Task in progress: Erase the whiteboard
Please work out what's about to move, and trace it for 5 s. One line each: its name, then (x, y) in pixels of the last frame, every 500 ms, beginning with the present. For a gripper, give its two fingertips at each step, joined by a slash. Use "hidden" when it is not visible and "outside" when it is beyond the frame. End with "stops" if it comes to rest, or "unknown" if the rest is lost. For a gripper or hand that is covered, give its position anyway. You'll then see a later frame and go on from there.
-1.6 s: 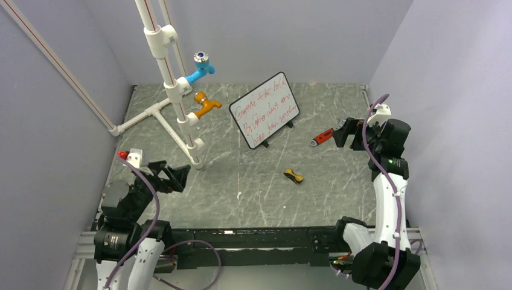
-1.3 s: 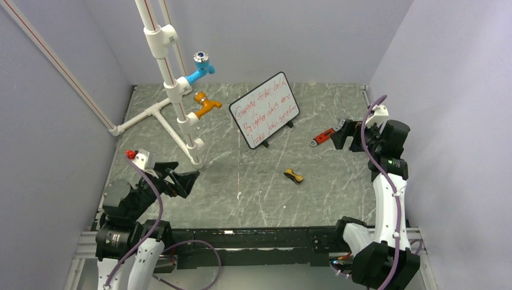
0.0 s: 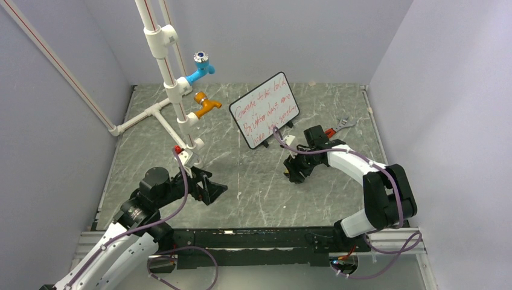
yellow and black eraser: (294, 176) (294, 175) (294, 173) (297, 168) (299, 166) (298, 166) (298, 165) (299, 165) (300, 164) stops
robot's left gripper: (212, 174)/(227, 186) (220, 180)/(234, 194) (237, 171)/(256, 182) (244, 158)/(263, 163) (245, 157)/(263, 161) (234, 156)/(252, 159) (238, 141)/(253, 142) (243, 135)/(252, 134) (255, 130)/(255, 130) (254, 128)/(255, 128) (255, 123)/(256, 123)
robot's right gripper: (290, 180)/(296, 171) (291, 177)/(294, 173) (291, 174)/(291, 174) (295, 169)/(295, 169) (299, 165)/(299, 165) (299, 165)/(299, 165) (298, 164)/(298, 164) (298, 165)/(298, 164) (298, 165)/(298, 164) (301, 162)/(301, 162) (302, 161)/(302, 161)

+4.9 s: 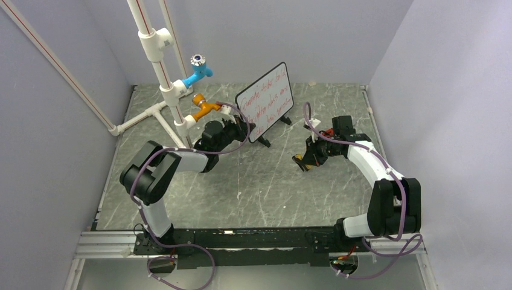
whiteboard with red writing: (265, 103) (277, 108) (289, 113) (294, 131) (298, 172) (301, 172) (299, 166) (300, 166) (302, 168) (302, 171) (301, 173)
yellow and black eraser: (302, 163) (307, 157) (312, 151) (309, 151) (298, 154) (279, 167) (275, 161) (277, 155) (275, 159) (274, 162) (273, 164)
robot's left gripper: (255, 124)/(255, 125) (265, 119)/(265, 119) (273, 133)/(273, 133) (274, 145)/(274, 146) (276, 187)/(276, 187) (280, 186)/(280, 186) (280, 181)/(280, 182) (282, 182)/(282, 182) (282, 184)/(282, 184) stops
robot's right gripper: (302, 161)/(302, 161) (305, 159)/(306, 158) (313, 153)/(314, 153) (315, 151)/(315, 151) (301, 156)/(301, 155) (280, 170)/(280, 169) (279, 160)/(279, 159) (279, 157)/(279, 157) (274, 167)/(274, 167) (278, 154)/(278, 154) (276, 158)/(276, 158)

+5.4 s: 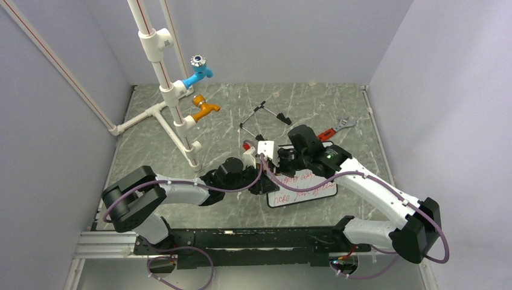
yellow and black eraser: (273, 165) (272, 164) (271, 163) (268, 164) (271, 153) (275, 153) (271, 163) (278, 159) (278, 163) (280, 164) (286, 158)
robot's right gripper: (271, 170)/(271, 170) (275, 158)/(275, 158) (268, 165)/(268, 165) (267, 167)/(267, 167) (270, 161)/(270, 160) (276, 154)/(276, 153) (272, 165)/(272, 164) (277, 165)/(277, 164) (278, 168)/(278, 168) (281, 166)/(282, 166) (287, 159)/(287, 159)

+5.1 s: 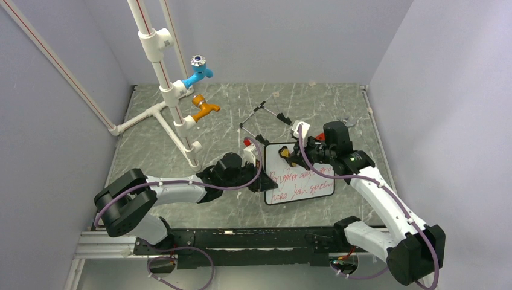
yellow and black eraser: (287, 156) (282, 163) (295, 150) (290, 155) (285, 163) (288, 162) (287, 166) (284, 171) (285, 169) (297, 154) (283, 171)
robot's right gripper: (289, 157)/(289, 157) (283, 167)/(283, 167) (292, 154)/(292, 154) (288, 160)/(288, 160) (283, 171)/(283, 170) (288, 169)/(288, 168) (291, 166)/(291, 166) (286, 172)/(286, 172) (287, 170)/(287, 170) (297, 156)/(297, 156) (283, 176)/(283, 176)

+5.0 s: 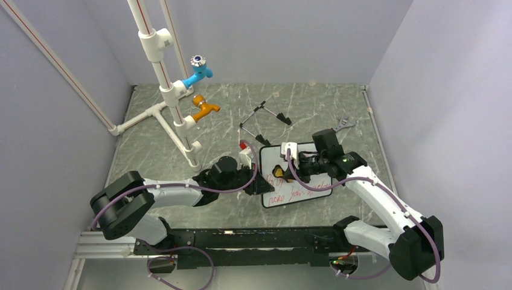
yellow and black eraser: (282, 173) (287, 171) (279, 171) (291, 155) (283, 160) (291, 161) (293, 157) (289, 163) (291, 161) (299, 155) (294, 162)
robot's right gripper: (283, 177)/(283, 176) (291, 172)/(291, 172) (282, 175)/(282, 175) (292, 158)/(292, 158) (286, 152)/(286, 152) (285, 168)/(285, 168) (295, 160)/(295, 160) (294, 157)/(294, 156) (291, 166)/(291, 166) (300, 156)/(300, 156) (303, 156)/(303, 156)

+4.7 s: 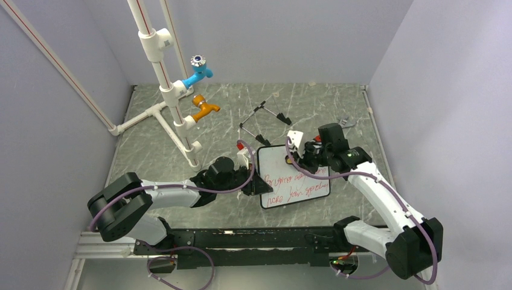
yellow and black eraser: (294, 162) (295, 163) (297, 164) (299, 162) (303, 154) (287, 151) (283, 155) (293, 155) (297, 159) (300, 156) (302, 152)
robot's right gripper: (295, 164)/(295, 164) (304, 156)/(304, 156) (295, 163)/(295, 163) (295, 169)/(295, 169) (302, 153)/(302, 153) (290, 152)/(290, 152) (288, 163)/(289, 163) (286, 160)/(286, 160) (301, 161)/(301, 161) (301, 151)/(301, 151) (297, 166)/(297, 166)

